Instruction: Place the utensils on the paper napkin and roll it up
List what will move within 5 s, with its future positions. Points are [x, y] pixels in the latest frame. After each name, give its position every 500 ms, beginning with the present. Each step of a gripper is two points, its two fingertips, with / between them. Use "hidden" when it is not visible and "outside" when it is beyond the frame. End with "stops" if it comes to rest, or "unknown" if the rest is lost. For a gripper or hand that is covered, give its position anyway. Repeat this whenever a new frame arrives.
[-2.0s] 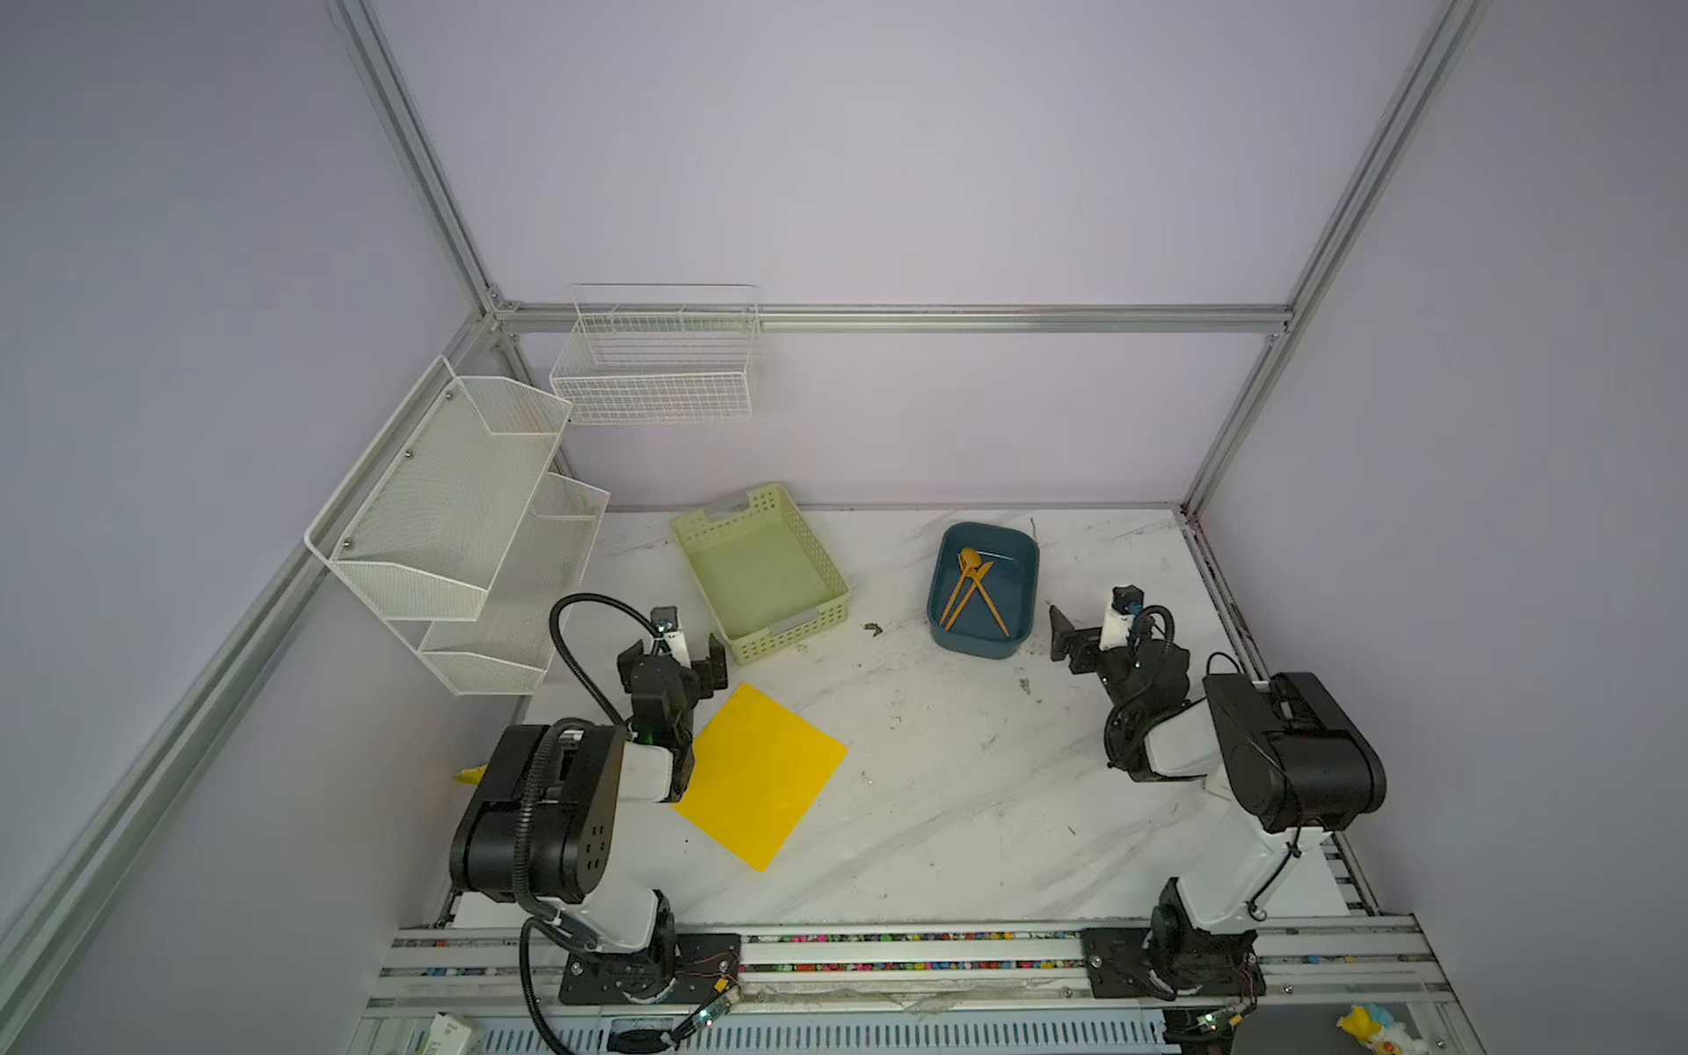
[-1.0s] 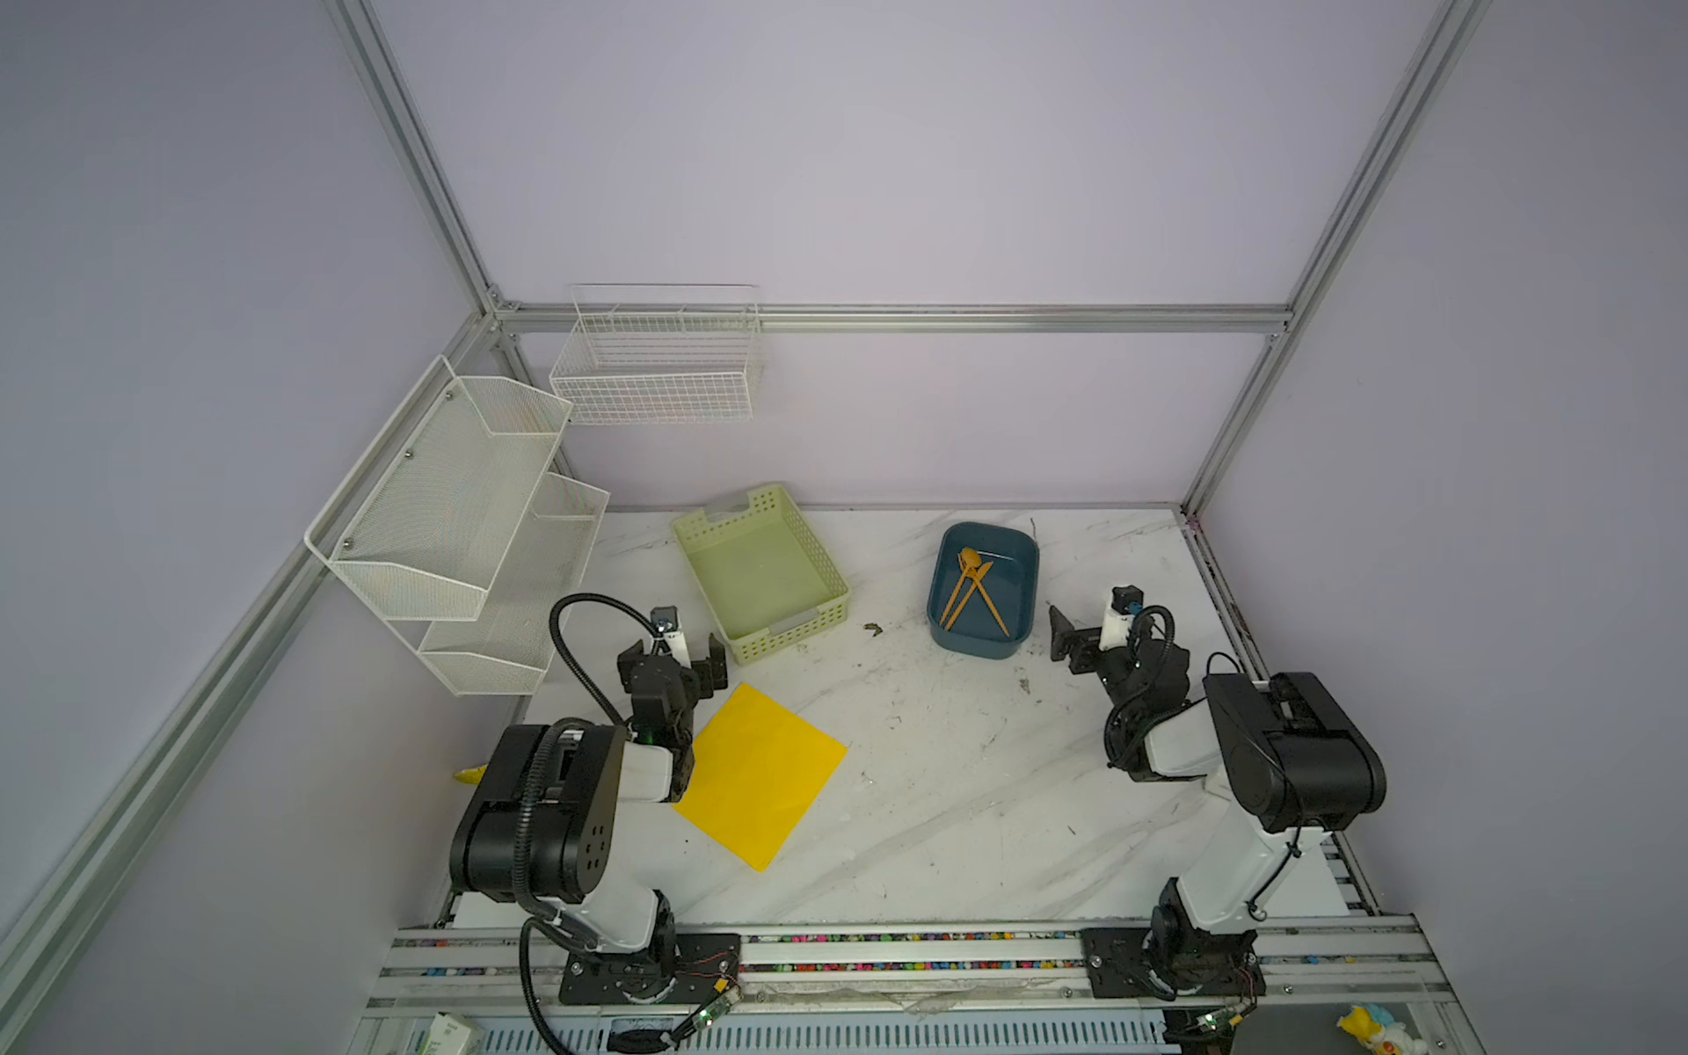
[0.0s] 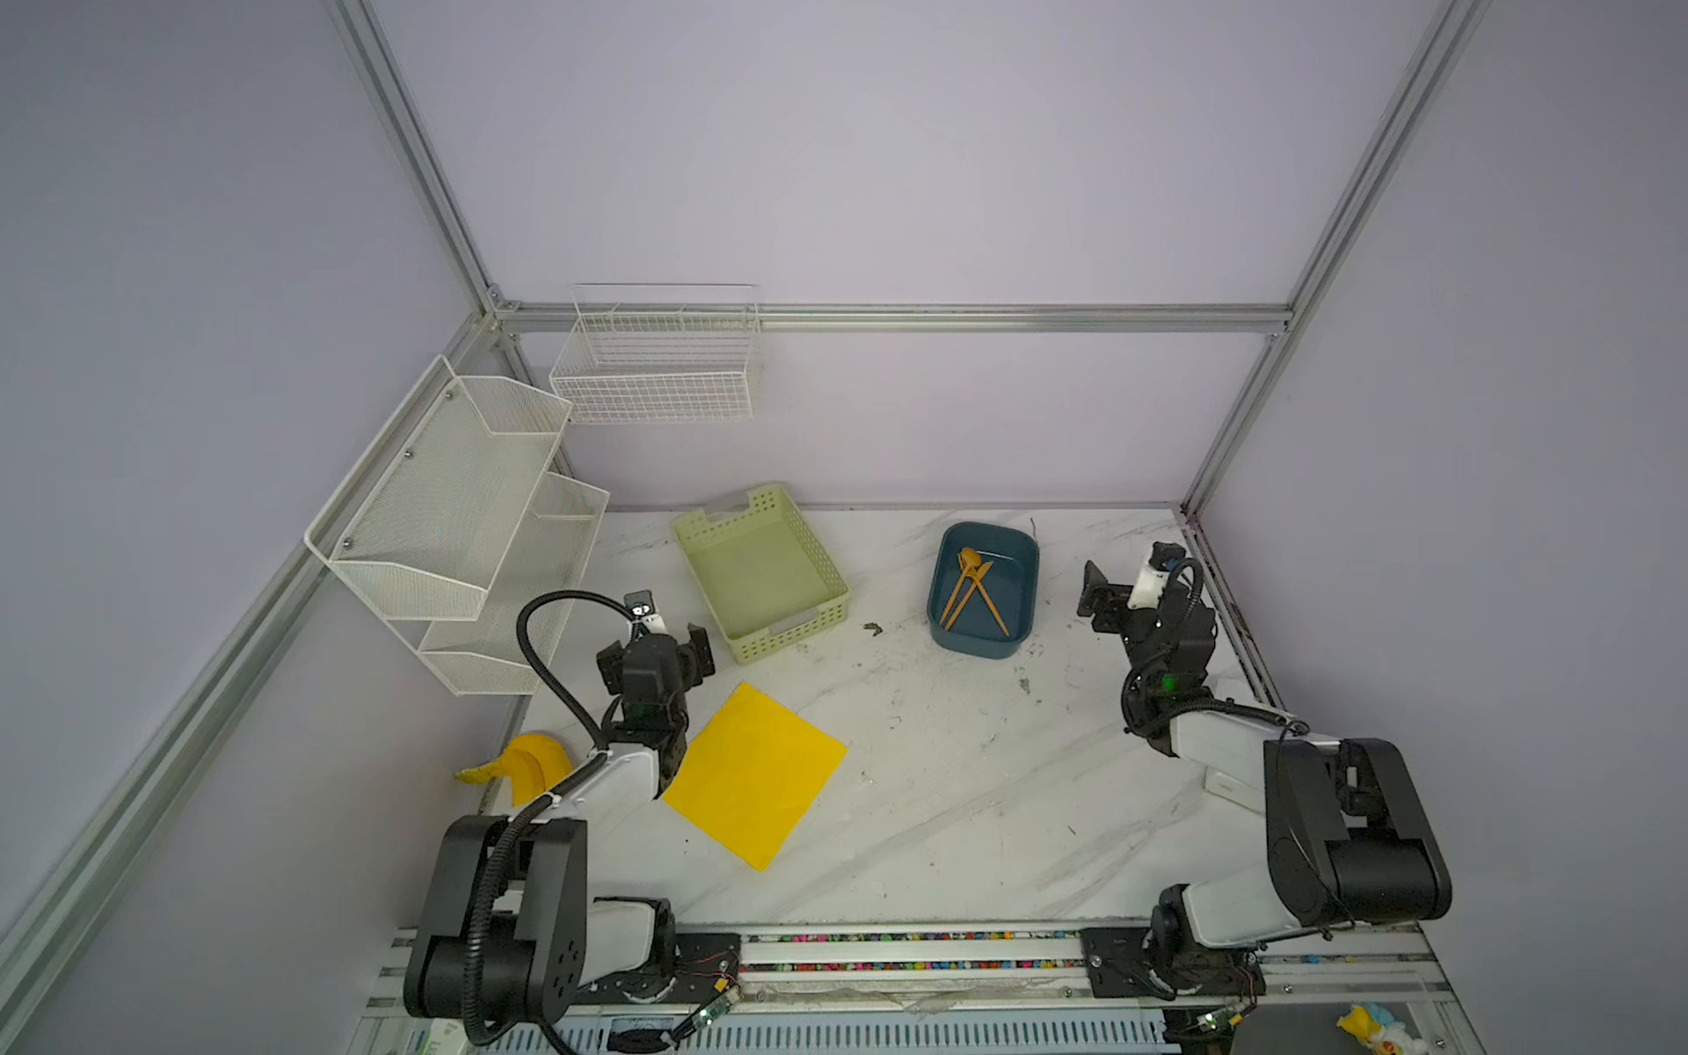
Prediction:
light green basket: [760, 572] [760, 572] [760, 572] [769, 575] [786, 579] [802, 583] stops
robot's left gripper: [623, 641]/[687, 627] [650, 616]/[707, 598] [675, 619]/[714, 607] [697, 621]/[723, 614] [714, 616]/[722, 615] [734, 604]/[739, 604] [720, 601]/[739, 601] [749, 630]/[769, 629] [816, 732]/[832, 730] [825, 751]/[840, 750] [847, 763]/[862, 762]
robot's right gripper: [1088, 565]/[1144, 568] [1066, 548]/[1099, 558] [1027, 560]/[1054, 570] [1015, 588]/[1031, 595] [1020, 591]/[1027, 594] [1024, 582]/[1028, 583] [1026, 580]/[1038, 583] [1033, 557]/[1047, 560] [1022, 562]/[1035, 565] stops

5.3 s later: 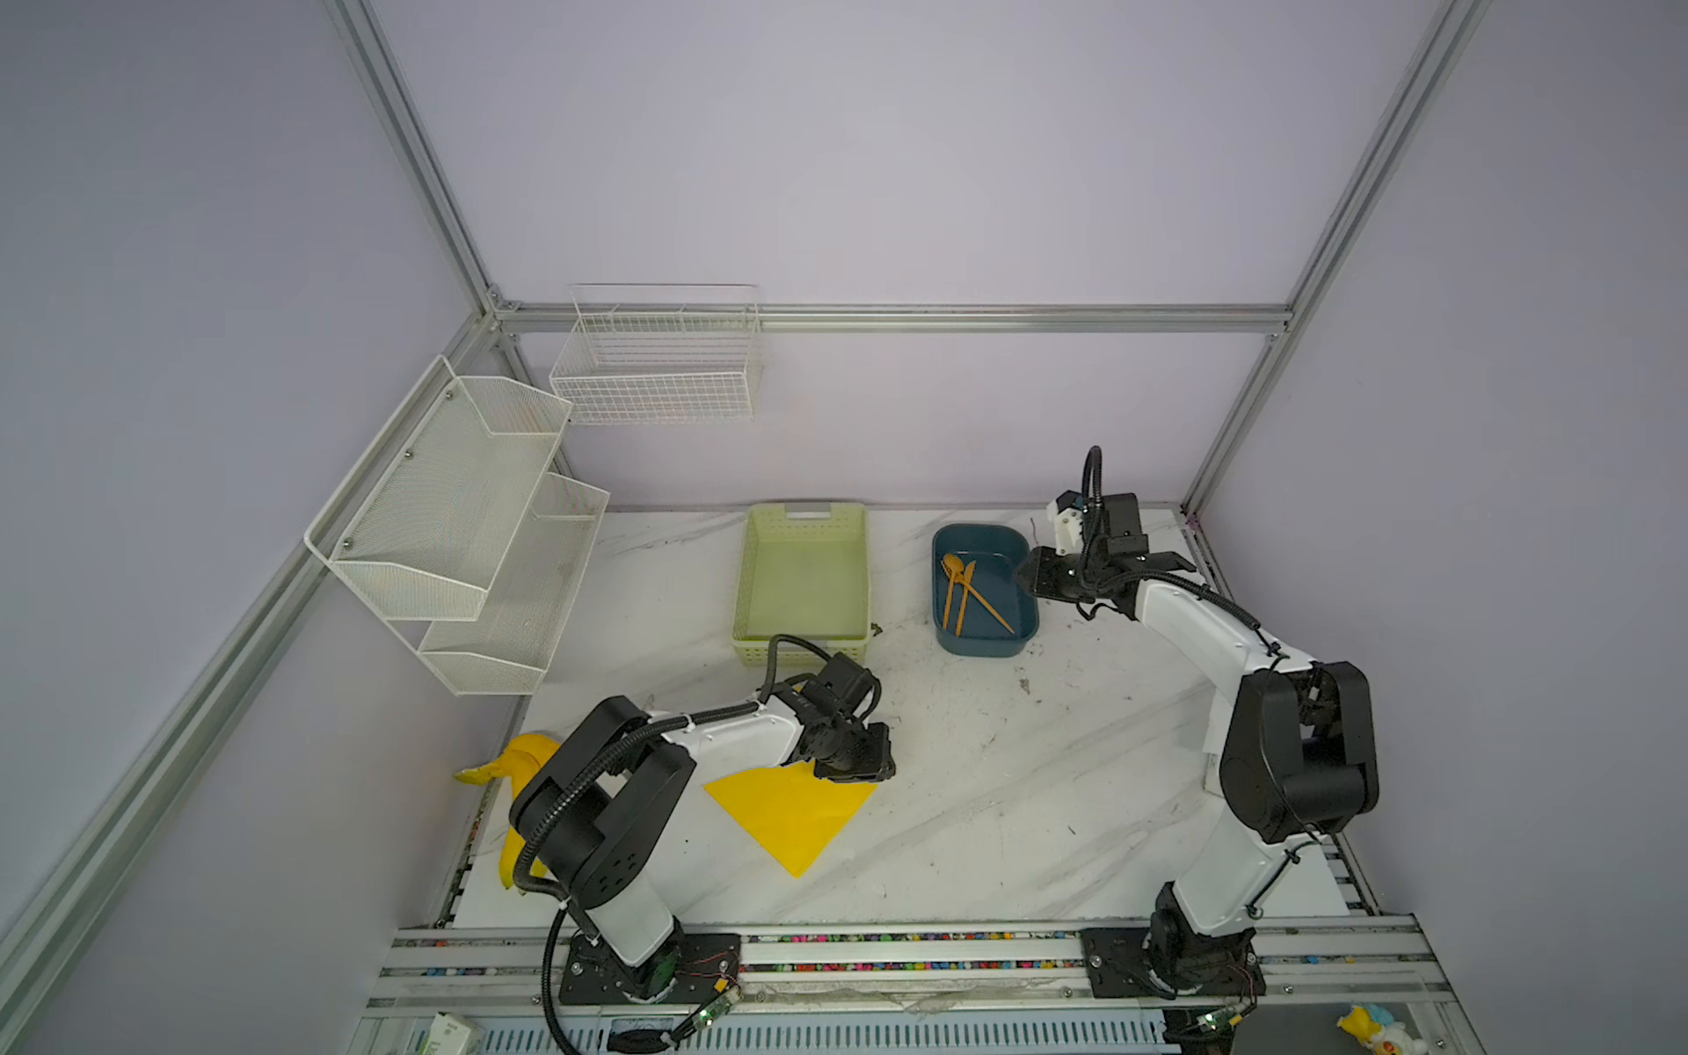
yellow paper napkin: [794, 778] [839, 779] [882, 774] [897, 770] stops
robot's left gripper: [880, 774]/[895, 773] [925, 783]/[941, 783] [972, 776]/[988, 775] [977, 725]/[996, 725] [867, 758]/[883, 761] [858, 800]/[873, 802] [854, 804]/[871, 806] [837, 718]/[858, 719] [785, 634]/[809, 637] [765, 611]/[790, 616] [765, 606]/[790, 611]
robot's right gripper: [1013, 573]/[1030, 576] [1013, 571]/[1030, 574] [1016, 569]/[1033, 572] [1007, 605]/[1021, 609] [955, 717]/[963, 718] [952, 703]/[959, 704] [964, 637]/[975, 638] [969, 580]/[981, 582] [950, 571]/[960, 573] [942, 589]/[951, 591] [943, 587]/[952, 588]

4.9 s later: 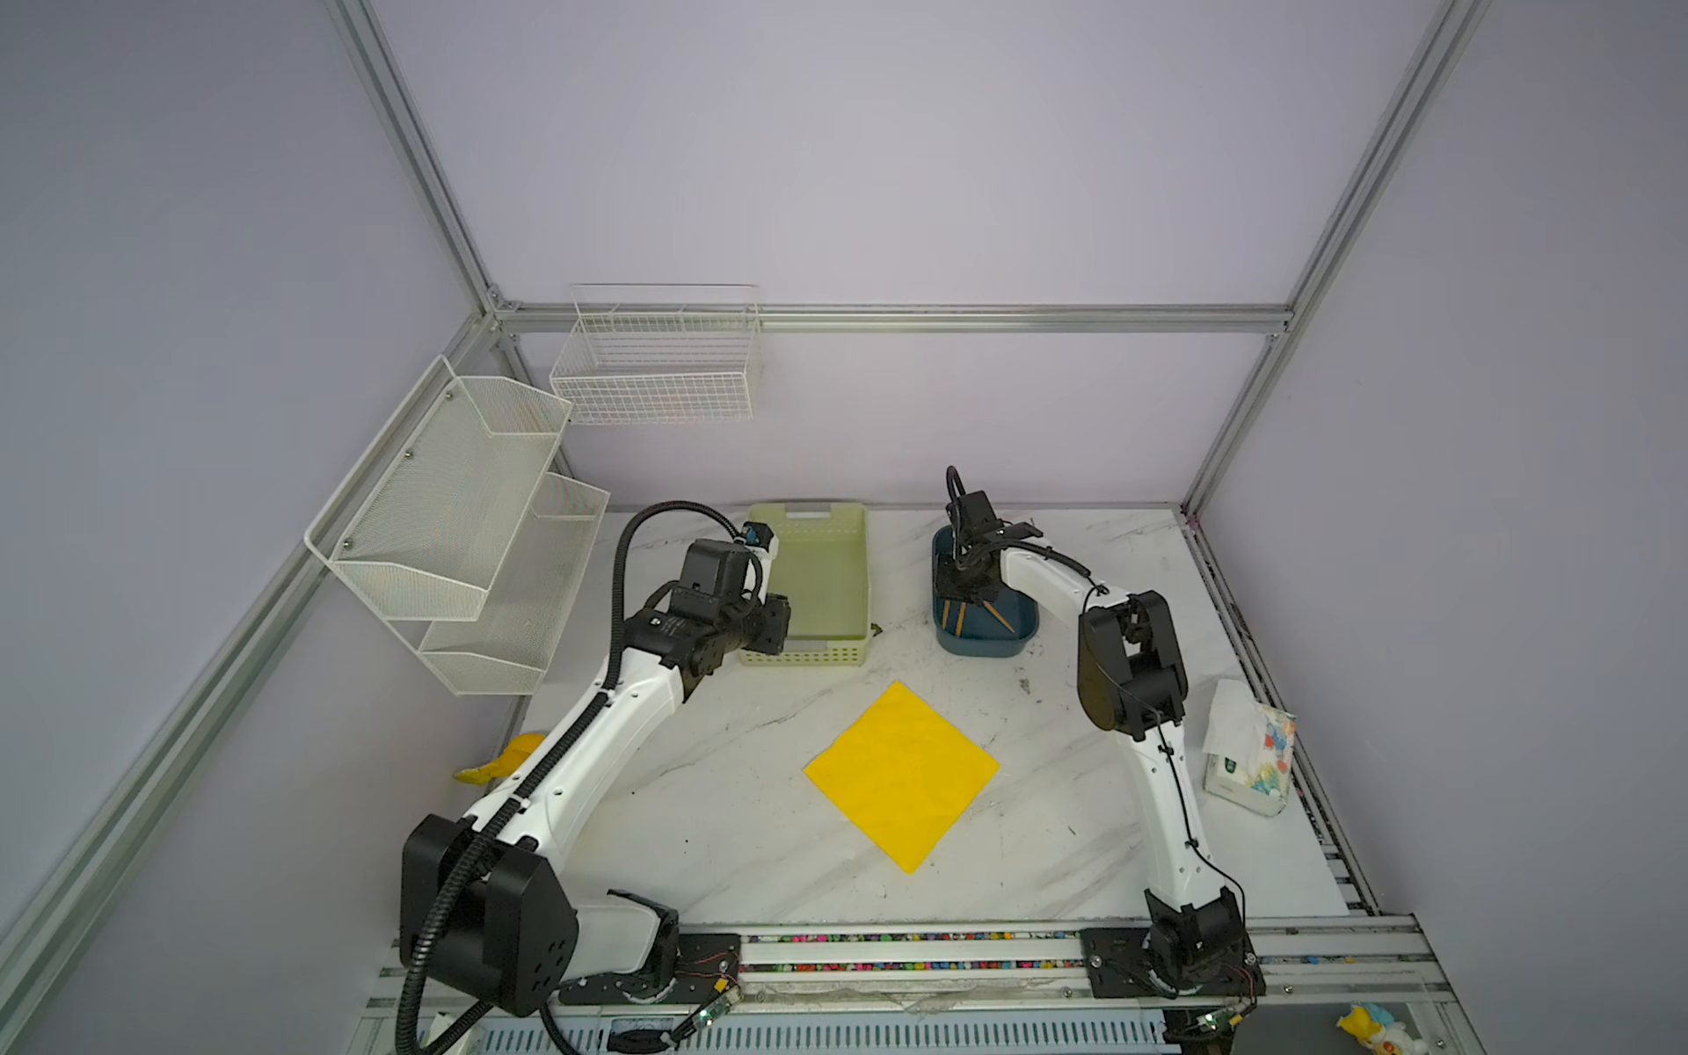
orange spoon: [949, 588] [954, 587] [958, 586] [963, 544] [940, 502] [905, 490] [888, 498] [886, 498] [886, 503] [886, 525] [886, 548]
robot's left gripper: [764, 608]/[789, 613] [763, 607]/[788, 612] [762, 607]/[787, 612] [804, 594]/[826, 598] [851, 570]/[868, 573] [873, 521]/[889, 528] [872, 528]/[888, 533] [883, 518]/[891, 521] [888, 516]/[894, 519] [893, 517]/[894, 517] [884, 532]/[885, 532]
robot's right gripper: [943, 589]/[952, 591] [949, 581]/[956, 582] [953, 579]/[956, 579] [964, 530]/[967, 531] [941, 488]/[944, 488] [895, 490]/[895, 490] [885, 493]/[886, 493] [883, 494]/[884, 493] [882, 494]/[883, 493] [884, 495]/[885, 495] [956, 478]/[961, 477]

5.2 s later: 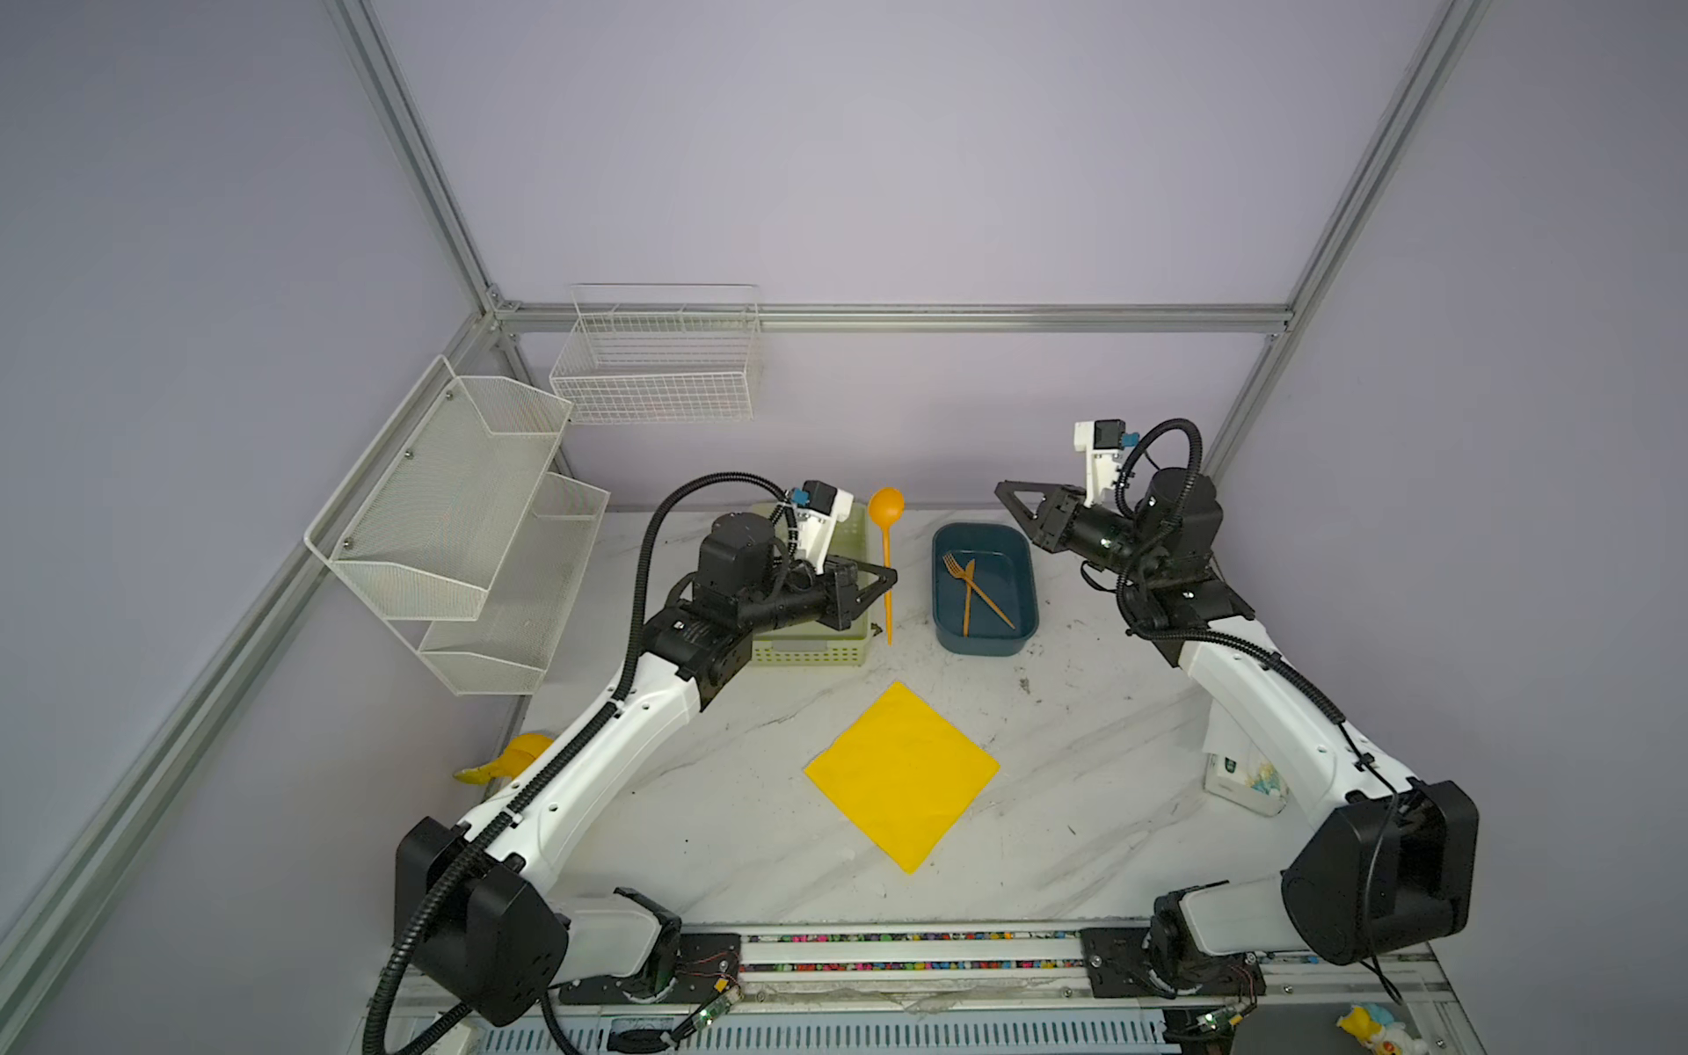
orange spoon: [886, 557] [897, 663] [887, 722] [889, 745] stops
robot's left gripper: [893, 575]/[894, 575] [898, 682]/[899, 683] [891, 739]/[892, 739] [892, 760]/[893, 760] [892, 763]/[893, 763] [887, 768]/[888, 768] [884, 771]/[885, 771] [892, 757]/[892, 757] stops
robot's right gripper: [995, 489]/[1000, 489] [1015, 518]/[1020, 519] stops

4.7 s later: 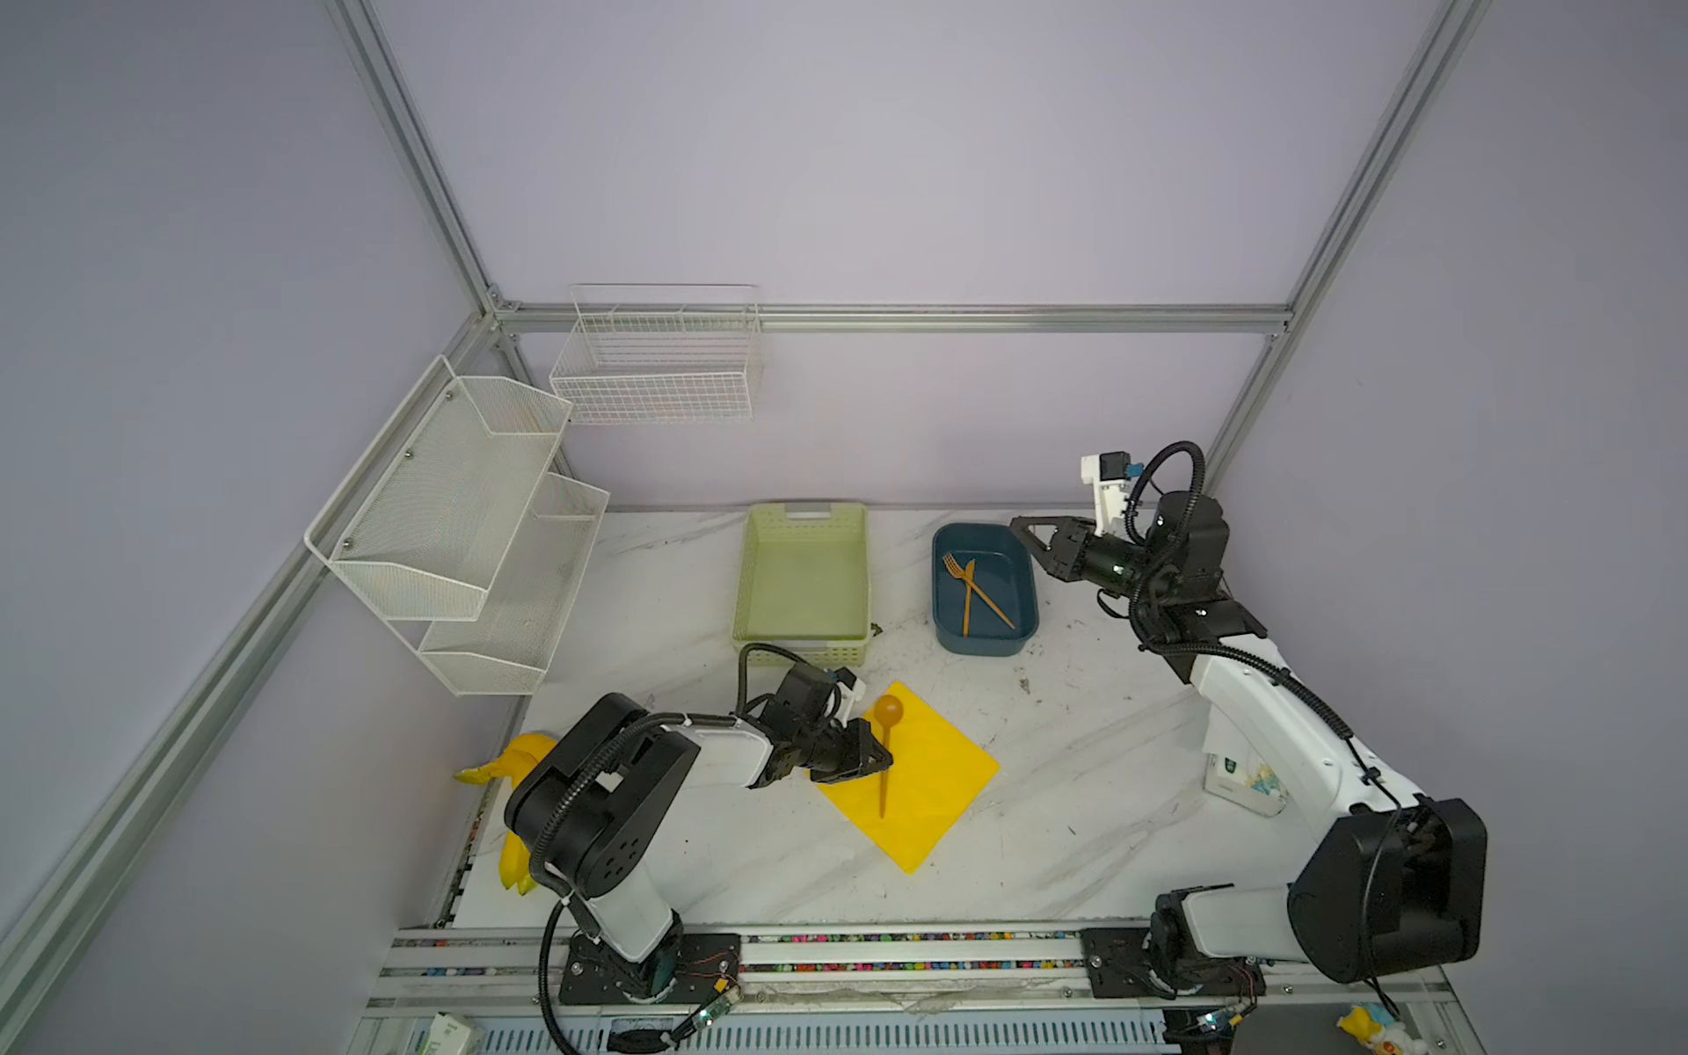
robot's left gripper: [886, 762]/[891, 760] [880, 759]/[888, 756] [868, 728]/[882, 726] [868, 716]/[891, 714] [876, 727]/[901, 727] [873, 738]/[893, 739] stops

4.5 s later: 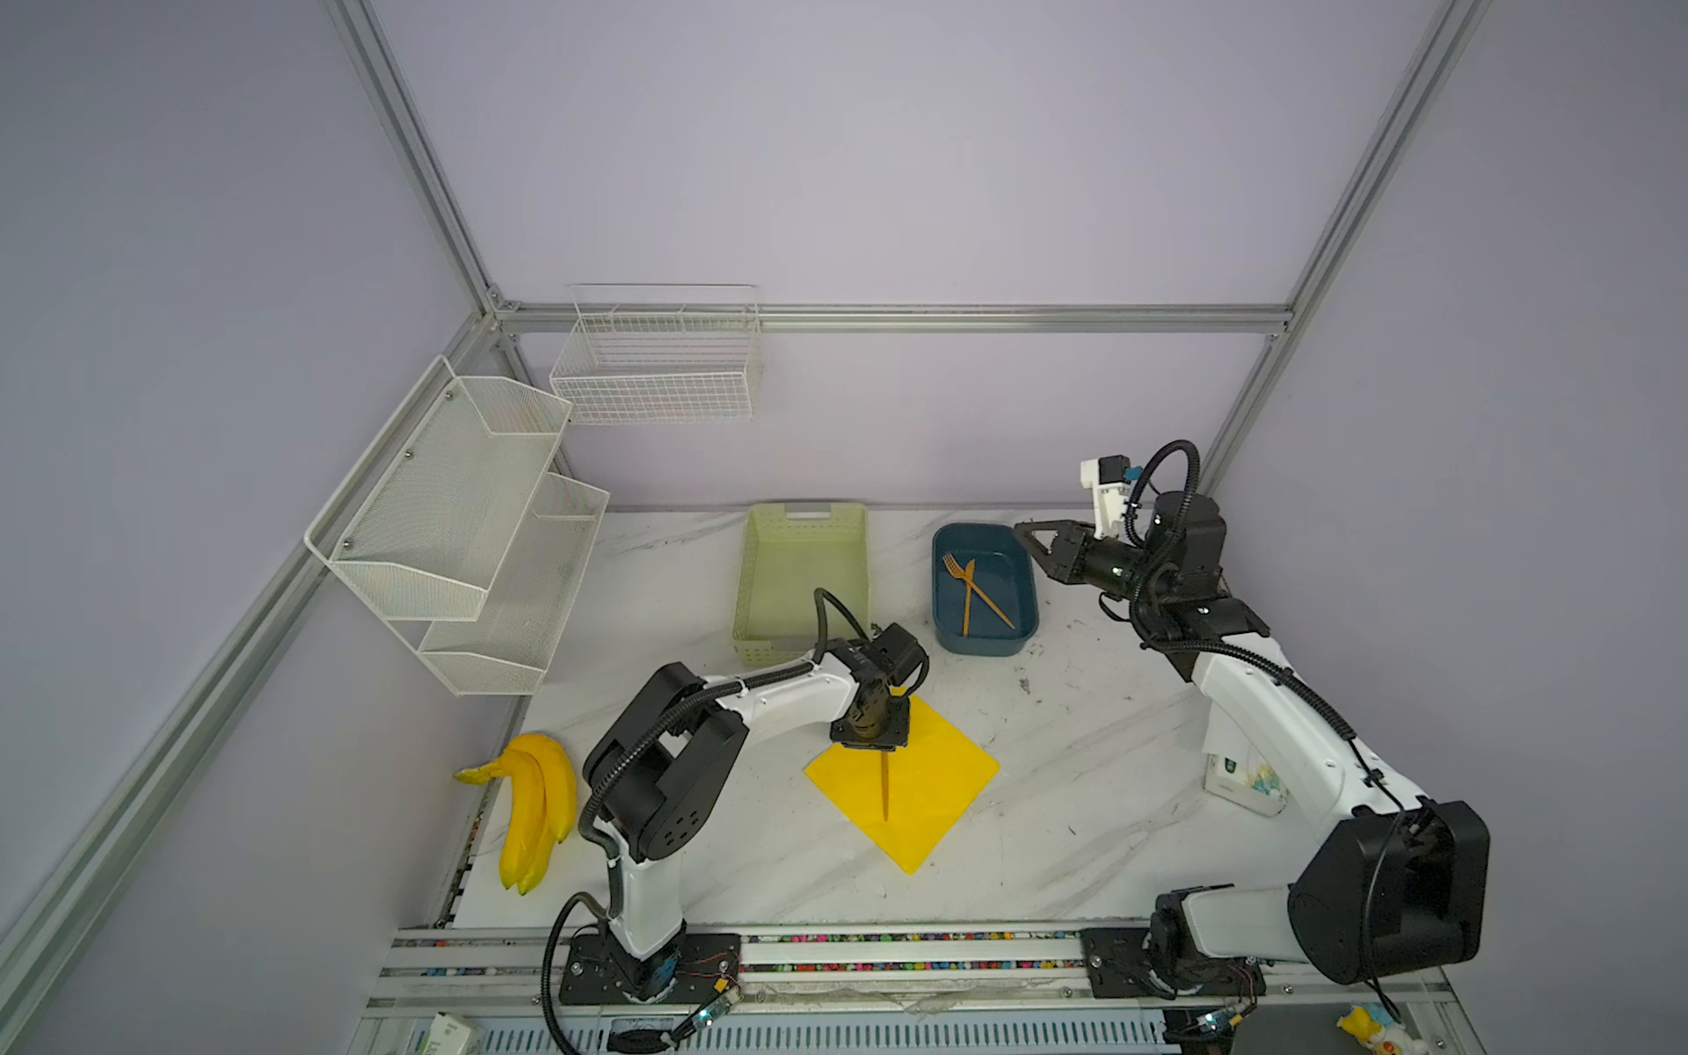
robot's left gripper: [875, 740]/[889, 741] [873, 736]/[890, 738] [867, 700]/[885, 702] [807, 645]/[828, 645] [767, 628]/[788, 629] [762, 629]/[782, 630] stops
robot's right gripper: [1016, 528]/[1021, 529] [1015, 529]/[1020, 529] [1012, 526]/[1017, 526] [970, 541]/[977, 541] [963, 575]/[974, 574] [962, 585]/[974, 582] [973, 592]/[985, 589] [970, 583]/[981, 581] stops

